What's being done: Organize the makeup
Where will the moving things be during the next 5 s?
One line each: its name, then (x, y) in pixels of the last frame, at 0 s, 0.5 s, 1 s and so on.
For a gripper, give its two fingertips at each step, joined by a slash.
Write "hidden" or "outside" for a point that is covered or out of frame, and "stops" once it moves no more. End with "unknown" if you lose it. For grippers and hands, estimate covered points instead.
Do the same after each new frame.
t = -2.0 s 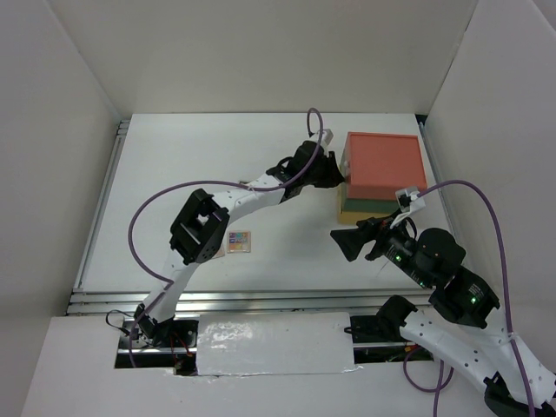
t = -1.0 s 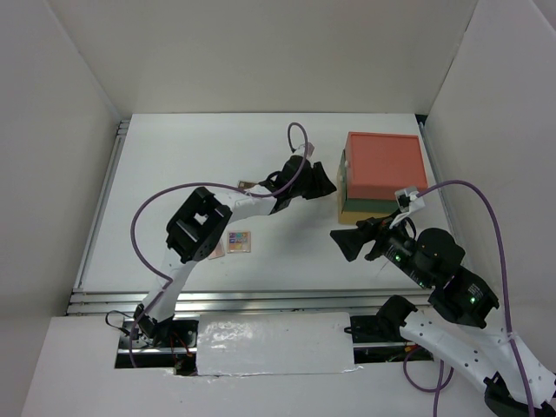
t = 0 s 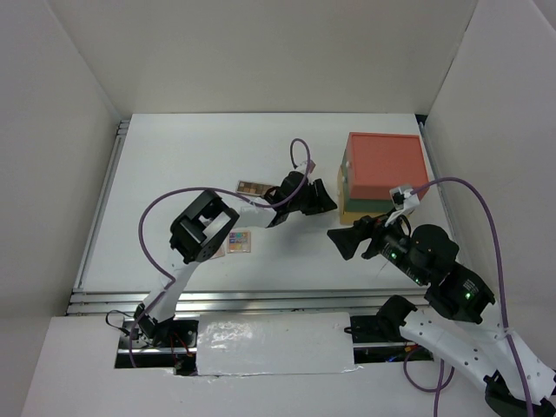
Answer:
robot's left gripper: (326, 206)/(337, 205) (330, 193)/(341, 190) (331, 194)/(340, 191) (334, 194)/(342, 191) (336, 192)/(343, 188) (336, 196)/(342, 192) (337, 194)/(341, 189) stops

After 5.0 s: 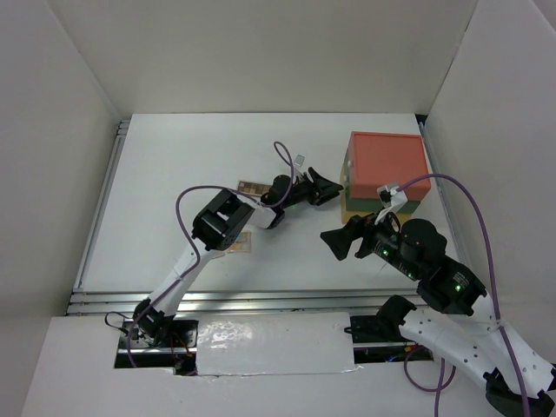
yellow drawer: (374, 196) (374, 196) (374, 197) (368, 197) (356, 198) (347, 198) (340, 198) stops
robot's left gripper: (338, 192)/(342, 185) (340, 193)/(343, 187) (341, 191)/(342, 188) (331, 195)/(333, 192) (317, 195)/(319, 191) (307, 194)/(309, 191) (300, 195)/(306, 188) (290, 183)/(302, 173) (242, 169)/(265, 151) (242, 195)/(257, 173) (239, 200)/(252, 179)

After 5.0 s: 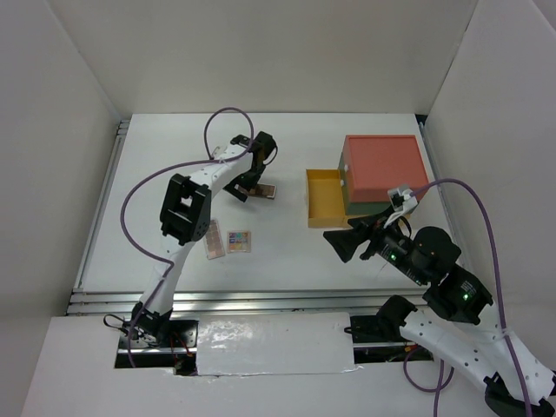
long brown eyeshadow palette: (257, 189) (255, 192) (255, 195) (266, 189) (284, 175) (319, 171) (323, 185) (326, 198) stops
robot's left gripper: (239, 199)/(252, 178) (239, 199)/(250, 183) (238, 196)/(252, 185) (254, 182)/(270, 175) (273, 160)/(290, 156) (317, 154)/(332, 154) (314, 171)/(330, 171) (313, 168)/(337, 167) (237, 180)/(266, 174) (217, 227)/(246, 225) (224, 234)/(252, 231)

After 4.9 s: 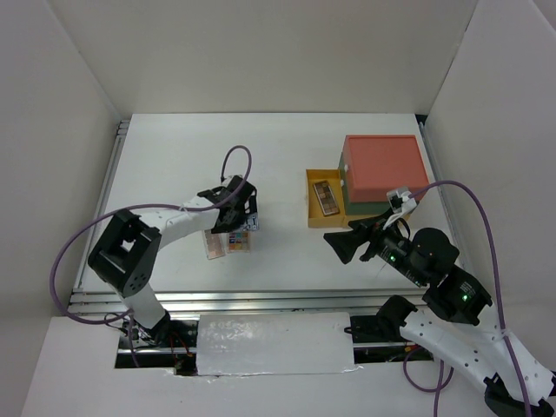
square multicolor eyeshadow palette: (239, 242) (250, 231) (284, 200) (313, 177) (319, 187) (322, 196) (324, 204) stops
long pink eyeshadow palette: (213, 239) (213, 239) (213, 239) (213, 239) (213, 239) (213, 239) (213, 239) (213, 239) (214, 238) (236, 224) (309, 183)
robot's left gripper: (224, 230)/(252, 228) (228, 238)/(251, 236) (251, 217)/(275, 215) (305, 171)/(326, 166) (310, 185)/(330, 179) (313, 185)/(335, 177) (298, 184)/(323, 176) (200, 220)/(228, 209) (199, 244)/(226, 235) (223, 236)/(241, 231) (301, 186)/(316, 183)

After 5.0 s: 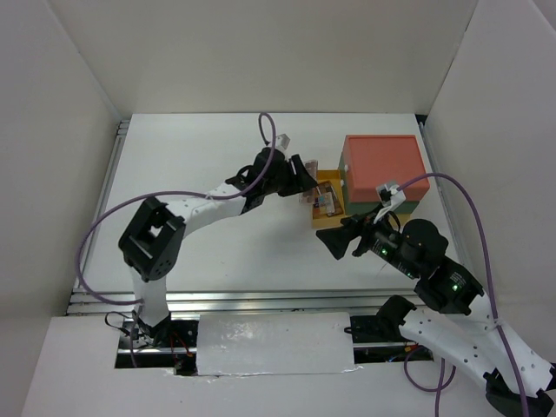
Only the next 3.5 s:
yellow drawer: (343, 198) (343, 198) (343, 198) (343, 198) (357, 197) (373, 198) (377, 199) (377, 199)
long pink eyeshadow palette: (308, 182) (323, 186) (325, 199) (325, 199) (339, 198) hidden hidden hidden
robot's left gripper: (301, 186)/(316, 183) (318, 187)/(332, 183) (311, 190)/(333, 183) (295, 184)/(297, 184) (317, 196)/(322, 196) (329, 198)/(339, 196) (293, 199)/(315, 192) (164, 193)/(193, 176)
robot's right gripper: (318, 231)/(341, 219) (324, 230)/(347, 219) (324, 230)/(347, 219) (325, 230)/(348, 219) (324, 230)/(348, 219) (325, 231)/(348, 220) (330, 228)/(355, 220) (400, 216)/(424, 215)

